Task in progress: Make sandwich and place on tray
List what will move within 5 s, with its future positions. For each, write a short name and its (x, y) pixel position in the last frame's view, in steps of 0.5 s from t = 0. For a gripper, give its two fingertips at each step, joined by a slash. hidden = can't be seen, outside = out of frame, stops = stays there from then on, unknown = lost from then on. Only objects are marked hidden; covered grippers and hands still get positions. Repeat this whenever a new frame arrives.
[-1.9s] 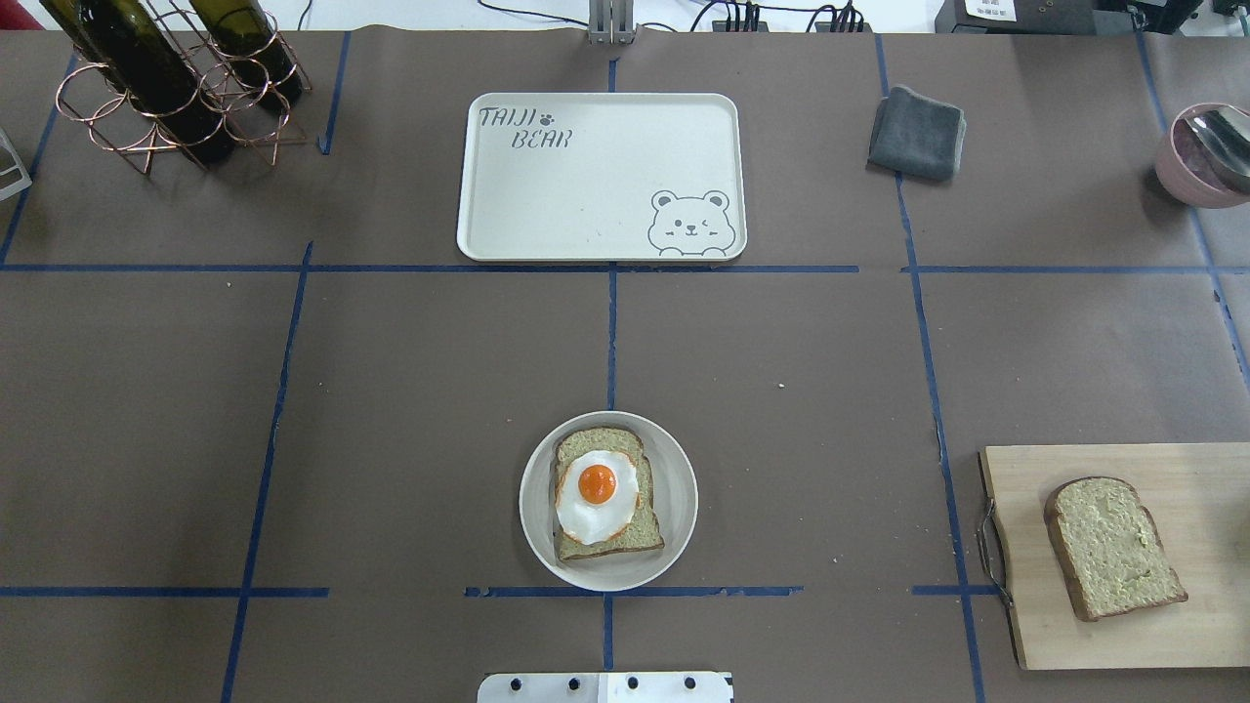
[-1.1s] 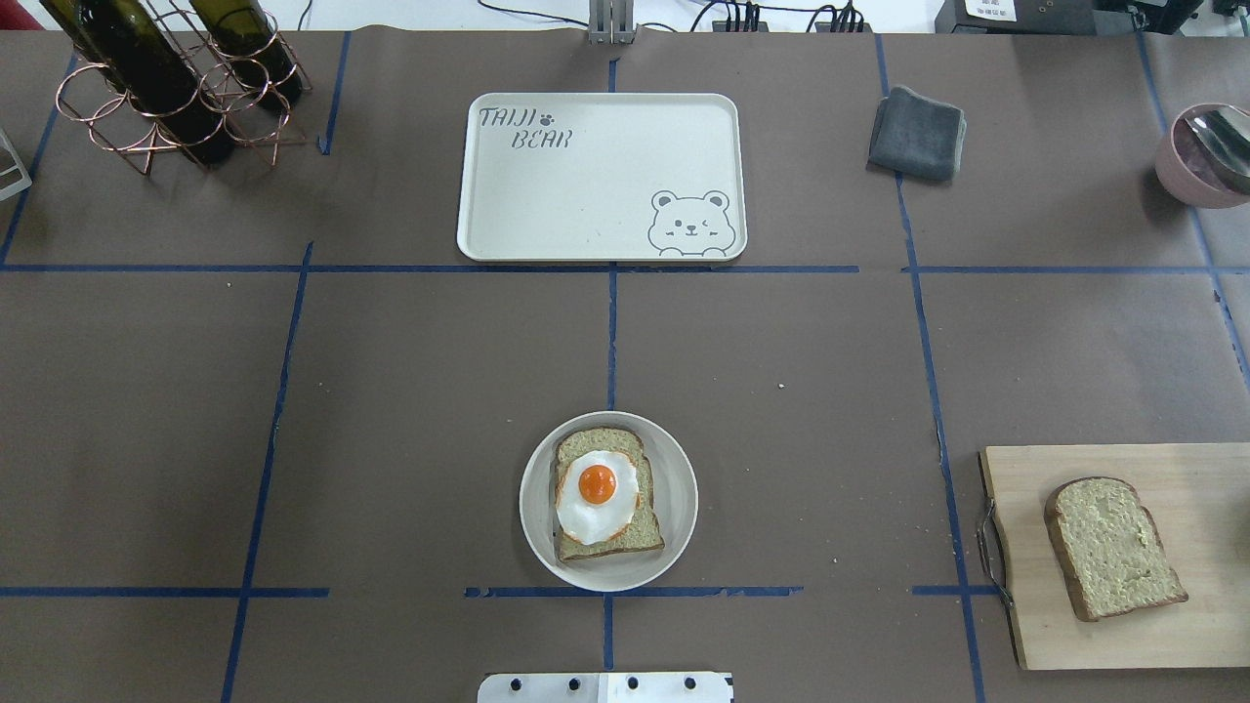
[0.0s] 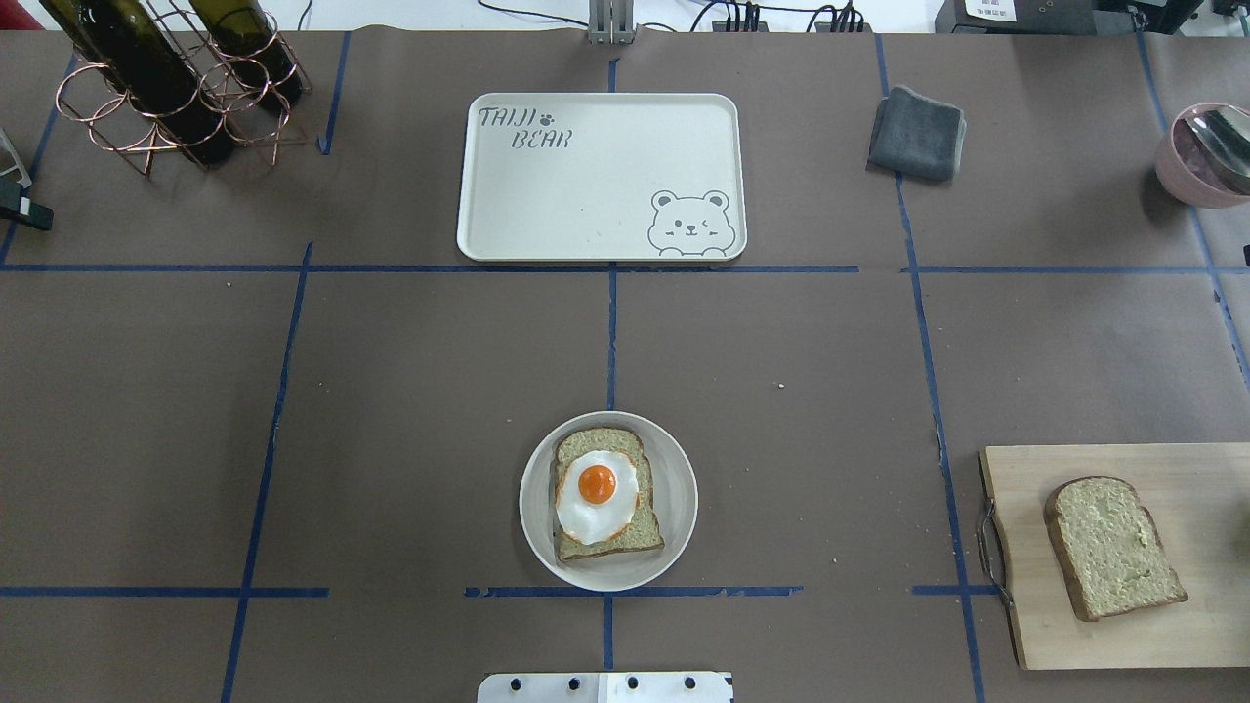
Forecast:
plain bread slice: (1113, 549) (1113, 549) (1113, 549) (1113, 549) (1114, 549) (1120, 551) (1125, 552) (1127, 553) (1106, 550) (1105, 524) (1066, 449)
robot's left gripper: outside/(40, 220) (64, 232)/(131, 222) (187, 264)/(255, 248) (239, 278)/(307, 258) stops
robot's right gripper: outside (1167, 331)/(1238, 340) (1117, 434)/(1187, 446) (1130, 494)/(1197, 500) (1126, 513)/(1181, 516) (1125, 531)/(1174, 531) (1131, 538)/(1167, 539) (1142, 540)/(1155, 540) (1137, 535)/(1144, 535) (1146, 503)/(1150, 503) (1131, 439)/(1133, 440)

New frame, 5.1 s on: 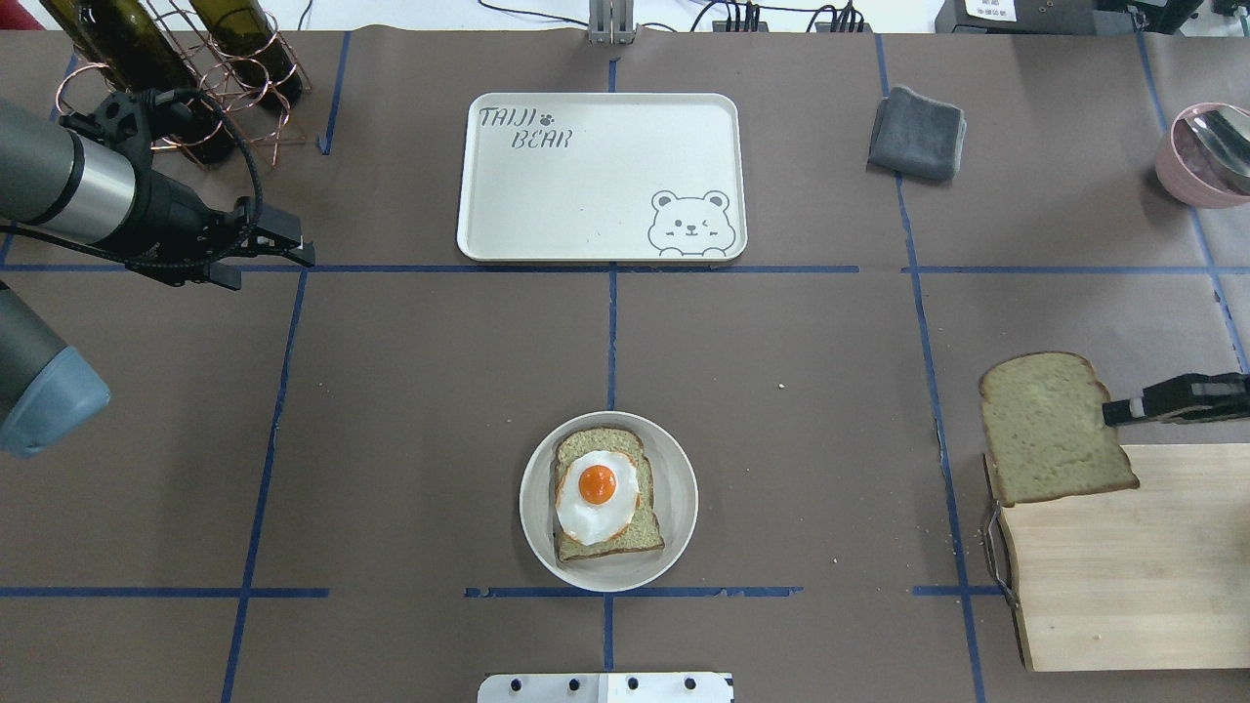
plain bread slice: (1053, 428) (858, 360) (669, 418) (608, 476) (599, 473) (603, 465) stops
robot's left gripper: (239, 279)/(308, 259) (243, 279)/(309, 260) (244, 279)/(310, 260) (245, 279)/(311, 260) (246, 279)/(312, 261) (265, 279)/(330, 260) (352, 338)/(418, 312) (442, 445)/(511, 419) (488, 482)/(537, 465) (508, 501)/(539, 491) (515, 506)/(540, 498)
robot's right gripper: (1105, 416)/(1107, 417) (891, 337)/(894, 338) (690, 422)/(693, 423) (645, 475)/(648, 475) (637, 465)/(641, 465) (632, 446)/(661, 450) (660, 399)/(729, 413) (743, 370)/(822, 376) (789, 352)/(871, 355) (798, 346)/(881, 350) (799, 346)/(881, 350)

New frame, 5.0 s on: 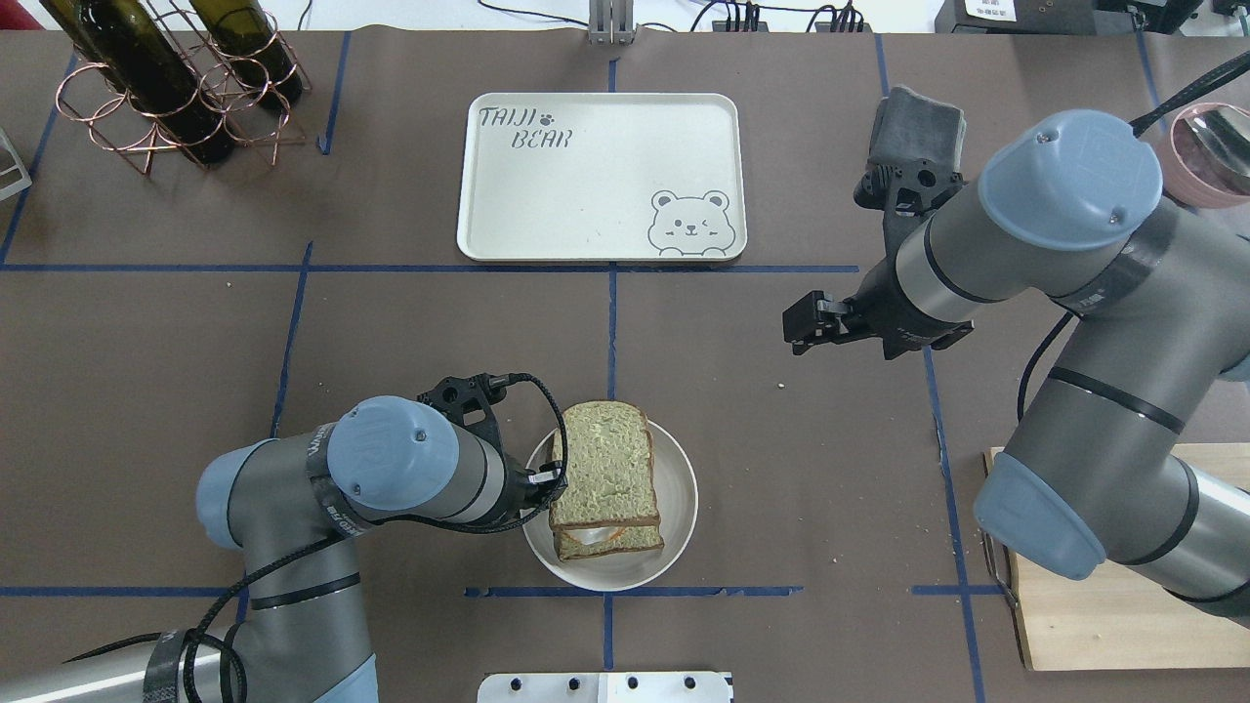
plain bread slice: (603, 465) (617, 454) (628, 437) (621, 347) (594, 253) (584, 189) (582, 162) (581, 148) (589, 144) stops
round white plate: (607, 500) (620, 491) (631, 476) (633, 384) (608, 289) (600, 221) (600, 191) (600, 176) stops
bread slice with fried egg: (603, 496) (617, 489) (629, 476) (629, 390) (607, 294) (599, 225) (598, 195) (598, 183) stops
robot's left gripper: (515, 506)/(540, 498) (530, 503)/(534, 502) (548, 483)/(551, 481) (545, 418)/(549, 417) (535, 325)/(538, 323) (536, 261)/(539, 259) (545, 236)/(547, 234) (549, 229)/(553, 225) (525, 231)/(566, 185) (431, 245)/(488, 204) (235, 227)/(308, 212)
robot's right gripper: (799, 346)/(881, 350) (804, 341)/(888, 346) (840, 334)/(923, 337) (907, 340)/(991, 337) (983, 354)/(1067, 343) (1094, 361)/(1174, 339) (1146, 352)/(1224, 329) (1163, 342)/(1243, 322) (1170, 334)/outside (1185, 312)/outside (1244, 295)/outside

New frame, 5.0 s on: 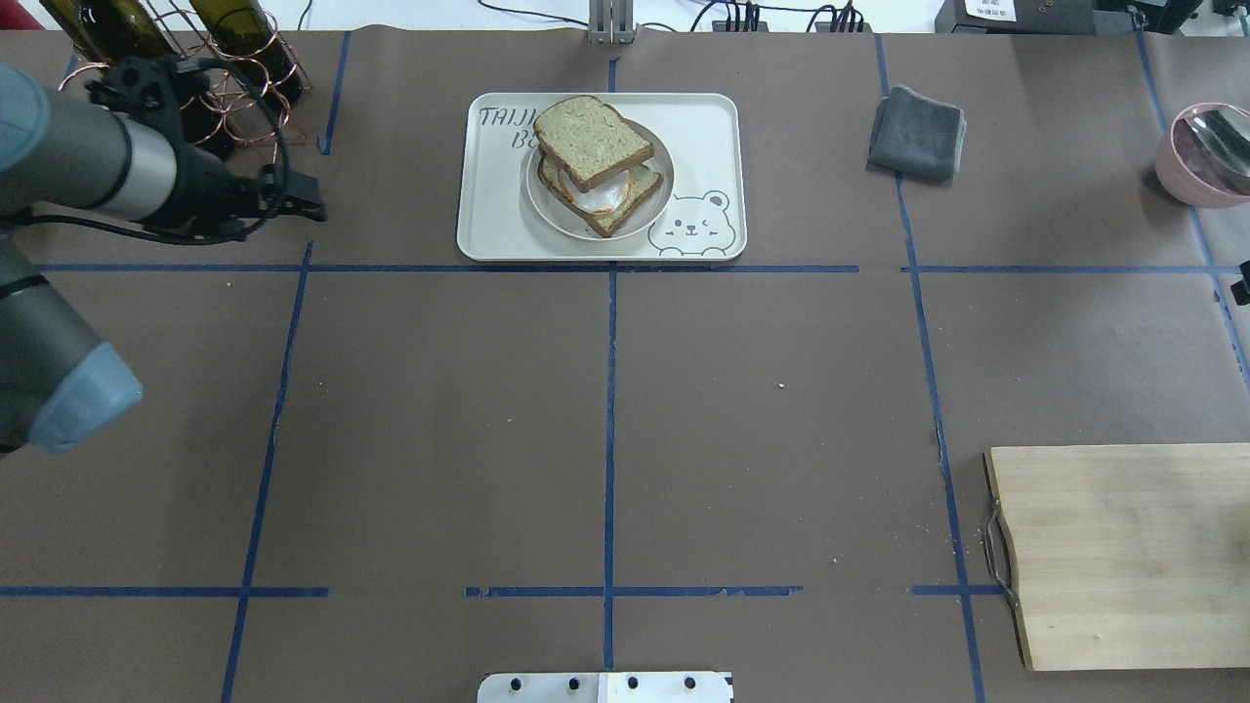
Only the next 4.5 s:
robot's left gripper: (251, 231)/(323, 213) outside/(76, 188) outside outside stops
robot's right gripper: (1235, 297)/outside outside outside outside outside outside stops

